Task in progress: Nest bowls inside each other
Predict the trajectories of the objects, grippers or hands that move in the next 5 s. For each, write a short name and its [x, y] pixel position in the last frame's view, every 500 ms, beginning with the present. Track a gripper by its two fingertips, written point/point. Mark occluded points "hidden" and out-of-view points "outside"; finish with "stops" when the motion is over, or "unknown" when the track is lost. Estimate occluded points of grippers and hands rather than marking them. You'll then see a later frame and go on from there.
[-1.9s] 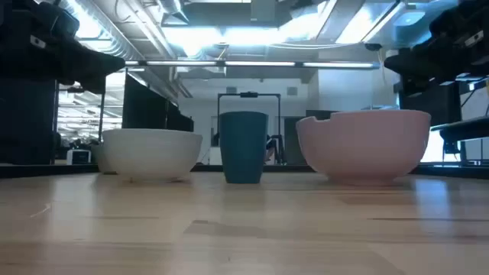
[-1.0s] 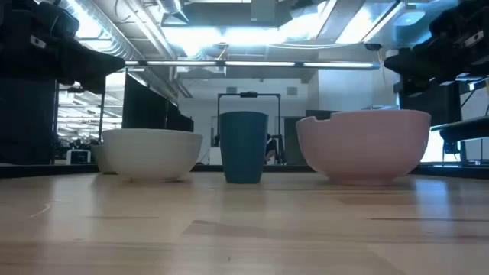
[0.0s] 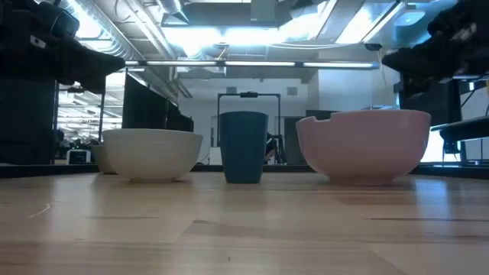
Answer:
red cup: hidden hidden hidden hidden hidden hidden hidden [295, 20] [254, 66] [252, 78] [249, 104]
robot's right gripper: [384, 61]/[384, 61] outside outside outside outside outside outside [303, 16]/[303, 16] [262, 56]/[262, 56] [259, 69]/[259, 69] [256, 91]/[256, 91]

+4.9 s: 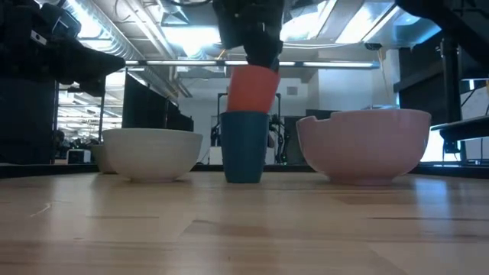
red cup: [250, 101] [246, 114] [243, 125] stops
large off-white bowl: [122, 159] [122, 159] [122, 159] [122, 159] [122, 159] [122, 159] [122, 159] [122, 159] [126, 155] [155, 130] [210, 108]
robot's left gripper: [124, 64]/[124, 64] [124, 64]/[124, 64] [124, 36]/[124, 36] [125, 40]/[125, 40] [130, 70]/[128, 64] [121, 68]/[125, 67] [137, 114]/[138, 114] [142, 138]/[144, 138] [140, 156]/[141, 157] [154, 133]/[154, 133] [205, 78]/[205, 78]
robot's right gripper: [257, 87]/[257, 87] [251, 93]/[251, 95] [257, 58]/[258, 66] [318, 68]/[324, 68] [337, 108]/[343, 108] [312, 103]/[319, 106] [301, 69]/[304, 76] [303, 55]/[305, 63] [303, 55]/[305, 62] [319, 64]/[321, 71] [337, 52]/[341, 60]

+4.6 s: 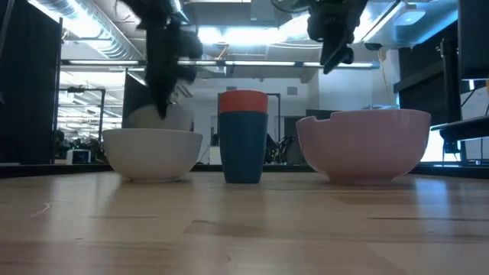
large off-white bowl: [160, 125] [223, 104] [285, 84] [348, 64] [350, 82] [351, 100] [354, 111] [355, 114] [355, 116] hidden hidden
robot's left gripper: [165, 118]/[165, 118] [214, 66]/[214, 66] [301, 35]/[301, 35] [340, 58]/[340, 58] [336, 97]/[336, 97] [328, 105]/[328, 105] [332, 100]/[329, 100] [328, 105]/[325, 107] [309, 57]/[307, 58] outside outside
robot's right gripper: [324, 64]/[326, 71] [341, 50]/[346, 59] [354, 54]/[358, 64] [355, 58]/[359, 66] [355, 58]/[359, 66] [355, 58]/[359, 66] [356, 59]/[360, 67] [363, 76]/[366, 83] [362, 82]/[365, 88] [369, 132]/[373, 132] [366, 150]/[372, 150]

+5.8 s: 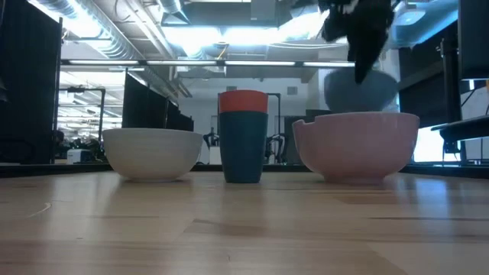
white ribbed bowl: [152, 154] [152, 154] [152, 154] [152, 154] [152, 154] [154, 143] [158, 125] [161, 106] [232, 71] [313, 48] [346, 84]
blue-gray bowl: [361, 92] [347, 76] [347, 119] [352, 137] stops
robot's left gripper: outside outside outside outside [157, 65]/[148, 61] [142, 122]/[131, 118] [136, 147]/[123, 145] [151, 99]/[151, 99] [214, 16]/[214, 16] [303, 44]/[303, 44] [336, 88]/[336, 88]
robot's right gripper: [359, 82]/[359, 82] [350, 71]/[350, 71] [359, 123]/[359, 123] [362, 88]/[359, 93] outside/[363, 14] outside/[372, 8] outside/[375, 10] [383, 8]/[385, 19] [422, 61]/[424, 72] [482, 34]/[483, 59] outside

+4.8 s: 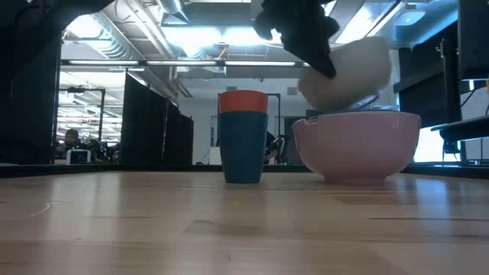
white ribbed bowl: [345, 75] [346, 98] [352, 118] [352, 124] stops
green bowl: hidden hidden hidden hidden hidden hidden hidden hidden hidden [341, 74] [346, 99]
robot's left gripper: [334, 75]/[334, 75] [334, 101]/[334, 101] [333, 110]/[330, 110] [278, 46]/[274, 42] outside outside outside [59, 7]/[59, 7] [286, 13]/[286, 13] [315, 81]/[315, 81] [323, 107]/[323, 107]
robot's right gripper: outside outside outside outside [484, 24]/[481, 48] outside outside outside outside outside outside

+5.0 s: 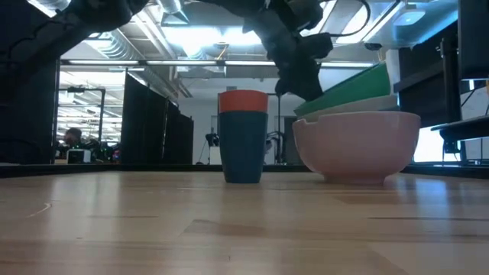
green bowl: [346, 99] [349, 117] stops
robot's left gripper: [323, 107]/[323, 107] [314, 102]/[317, 99] [288, 68]/[290, 63] outside outside outside [147, 16]/[147, 16] outside outside outside [130, 15]/[130, 15]
robot's right gripper: outside outside [480, 35]/[477, 65] [426, 8]/[426, 10] outside [416, 16]/[416, 16] [403, 26]/[403, 26] [389, 30]/[389, 31] [388, 60]/[387, 60] [397, 65]/[397, 65] [395, 78]/[395, 78]

